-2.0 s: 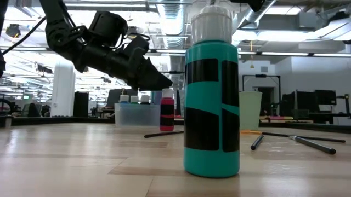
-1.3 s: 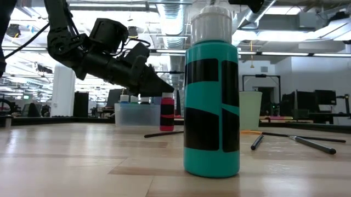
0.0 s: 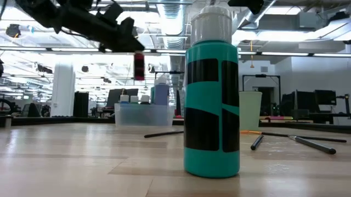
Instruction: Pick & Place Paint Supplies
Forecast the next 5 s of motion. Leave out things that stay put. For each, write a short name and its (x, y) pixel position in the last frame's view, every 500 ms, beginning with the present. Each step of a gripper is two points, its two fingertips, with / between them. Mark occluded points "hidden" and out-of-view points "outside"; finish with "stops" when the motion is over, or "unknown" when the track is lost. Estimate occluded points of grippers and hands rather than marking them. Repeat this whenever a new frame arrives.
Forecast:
red paint bottle: (139, 62) (126, 78) (136, 90) (139, 102) (139, 106) (139, 108) stops
robot's left gripper: (139, 50)/(144, 48) (126, 66)/(131, 65) (135, 79)/(140, 77) (140, 87)/(144, 86) (140, 92)/(145, 92) (139, 92)/(144, 92) (139, 89)/(146, 90) (136, 30)/(143, 24) (132, 18)/(138, 10) stops
robot's right gripper: outside/(230, 4) outside/(230, 4) outside/(229, 5) outside/(229, 5) outside/(229, 5) outside/(229, 5) outside/(237, 16) (332, 31)/(323, 47) outside outside outside

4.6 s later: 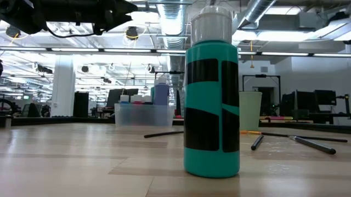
green paint bottle: hidden hidden hidden hidden (246, 61) (203, 81) (177, 102) (172, 109) stops
robot's left gripper: (132, 16)/(138, 7) (131, 17)/(137, 8) (131, 17)/(137, 8) (131, 17)/(137, 8) (130, 18)/(137, 9) (130, 18)/(136, 8) (130, 18)/(136, 8) (130, 19)/(136, 9) (138, 36)/(142, 27) (167, 65)/(170, 59) (175, 91)/(178, 88)
robot's right gripper: outside outside outside outside (258, 67)/(255, 68) (190, 86)/(191, 86) (167, 110)/(168, 109) (166, 113)/(167, 111) (191, 57)/(189, 64) outside/(220, 14) outside/(227, 0)

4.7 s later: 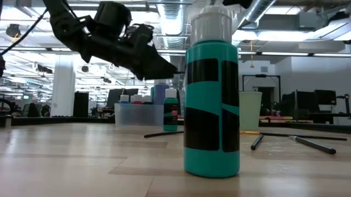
green paint bottle: (171, 110) (171, 110) (162, 90) (153, 70) (117, 98) (94, 122) (93, 122) (96, 120) (101, 116) (105, 113) (129, 73)
robot's left gripper: (174, 76)/(177, 71) (174, 93)/(178, 90) (175, 93)/(177, 91) (170, 56)/(172, 53) (136, 59)/(139, 58) (124, 71)/(125, 67) (78, 101)/(77, 98) (82, 117)/(80, 119) (78, 126)/(75, 129) (81, 123)/(81, 123) (121, 74)/(124, 69)
robot's right gripper: outside/(225, 4) outside outside outside outside/(226, 1) outside/(231, 7) outside/(231, 9) outside/(231, 9) outside/(231, 9) outside/(223, 5) outside/(194, 11)

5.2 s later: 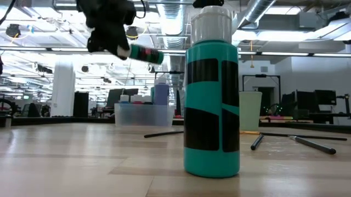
green paint bottle: (140, 54) (145, 38) (146, 36) (147, 35) (147, 35) (155, 21) (167, 2) hidden hidden hidden hidden
robot's left gripper: (124, 59)/(127, 52) (128, 43)/(131, 32) (128, 41)/(131, 30) (130, 40)/(133, 29) (131, 39)/(134, 29) (132, 23)/(133, 4) outside outside outside outside outside
robot's right gripper: outside/(195, 5) (175, 10)/(167, 20) (165, 28)/(157, 33) (158, 38)/(151, 42) (157, 39)/(153, 42) (160, 26)/(156, 30) outside outside outside outside outside

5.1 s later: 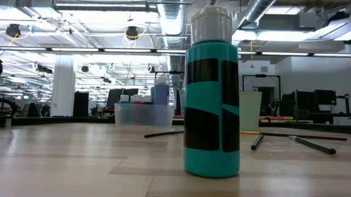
green paint bottle: hidden hidden hidden (126, 53) (117, 67) (118, 80) (121, 90) (123, 99) (124, 107) stops
robot's left gripper: outside outside outside (132, 33)/(135, 30) (115, 59)/(119, 57) (121, 69)/(124, 68) (122, 78)/(125, 77) (129, 88)/(132, 87) (127, 97)/(130, 97) (124, 99)/(128, 99) (126, 67)/(131, 63)

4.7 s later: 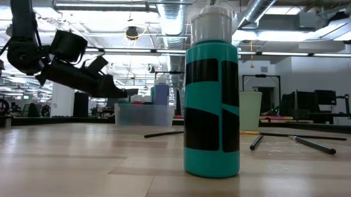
robot's left gripper: (122, 96)/(127, 96) (128, 35)/(131, 26) outside outside (312, 0)/outside outside outside outside outside outside outside

